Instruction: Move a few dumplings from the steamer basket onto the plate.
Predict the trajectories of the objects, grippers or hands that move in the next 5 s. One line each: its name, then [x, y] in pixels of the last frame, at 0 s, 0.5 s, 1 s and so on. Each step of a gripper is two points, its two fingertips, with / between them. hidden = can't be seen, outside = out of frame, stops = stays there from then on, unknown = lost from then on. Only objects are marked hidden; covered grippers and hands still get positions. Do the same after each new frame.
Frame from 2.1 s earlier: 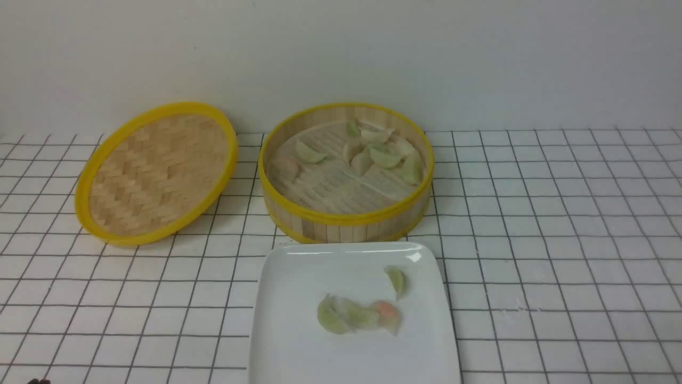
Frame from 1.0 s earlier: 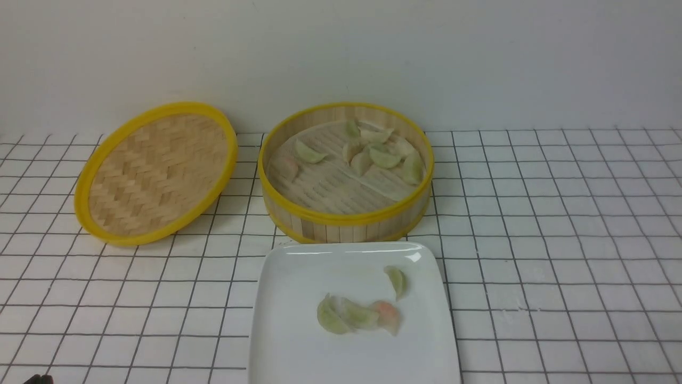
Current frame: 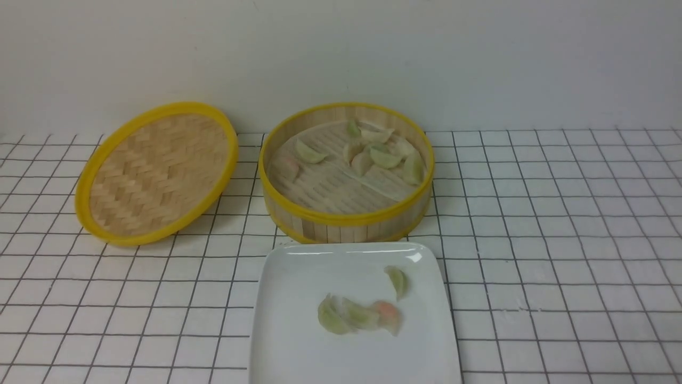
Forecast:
green dumpling: [310, 154] [310, 154] [310, 154] [310, 154] [310, 154] hidden [289, 126] [292, 251] [296, 377] hidden hidden
robot's left gripper: outside [184, 224]/[184, 224] [271, 138]/[272, 139] [295, 125]/[322, 135] [302, 143]/[328, 154] [304, 151]/[318, 157] [298, 82]/[316, 87] [302, 239]/[322, 247] [292, 310]/[325, 329] [251, 209]/[253, 210] [133, 232]/[133, 232]
robot's right gripper: outside outside outside outside outside [680, 189]/[680, 189] [670, 187]/[670, 187] [667, 204]/[667, 204] [643, 208]/[643, 208] [489, 120]/[490, 120] [383, 155]/[404, 149]

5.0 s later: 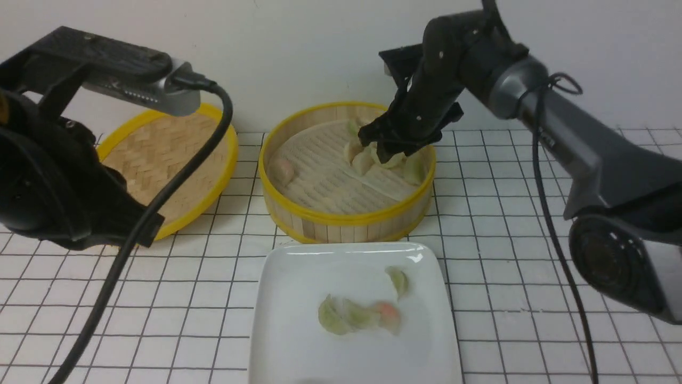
green dumpling: [412, 169] [412, 169] [407, 167] [406, 167] [406, 167] [397, 169] [389, 174] [388, 175] [383, 175] [375, 263] [369, 285]
robot's left gripper: [133, 232]/[133, 232] [107, 228]/[107, 228] [101, 227]/[101, 227] stops
robot's right gripper: [383, 155]/[404, 149] [389, 157]/[416, 148] [377, 170]/[403, 162] [374, 152]/[402, 143] [383, 170]/[411, 162] [390, 164]/[393, 163] [389, 158]/[398, 155] [377, 181]/[394, 176] [368, 132]/[387, 130] [354, 275]/[376, 265] [371, 158]/[410, 147]

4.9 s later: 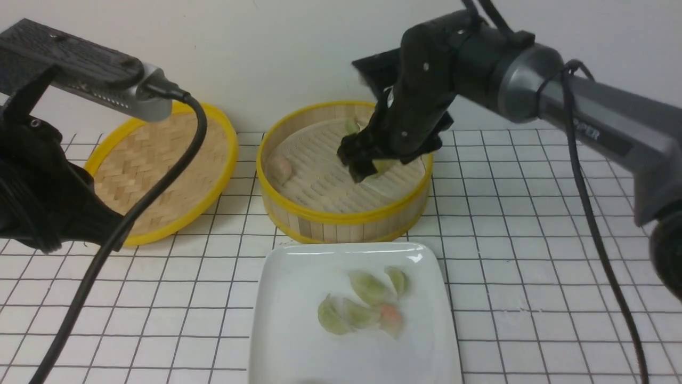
green dumpling: [379, 164] [378, 165] [379, 161] [380, 213] [381, 265] [382, 317] stops
robot's left gripper: [96, 225]/[96, 225] [96, 225]/[96, 225] [96, 225]/[96, 225] [93, 224]/[93, 224] [92, 223]/[92, 223] [92, 223]/[92, 223] [126, 208]/[126, 208] [157, 208]/[157, 208] [93, 258]/[93, 258] [61, 299]/[61, 299] [24, 349]/[24, 349]
robot's right gripper: [357, 178]/[399, 162] [365, 164]/[400, 157] [371, 162]/[387, 159] [382, 205]/[401, 198] [386, 323]/[409, 314] [387, 295]/[421, 279] [670, 182]/[671, 181] outside outside stops

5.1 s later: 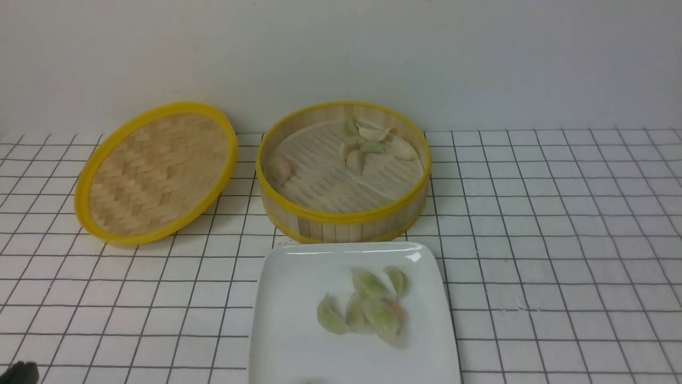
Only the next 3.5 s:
robot's left gripper: [27, 361]/[27, 361] outside stops

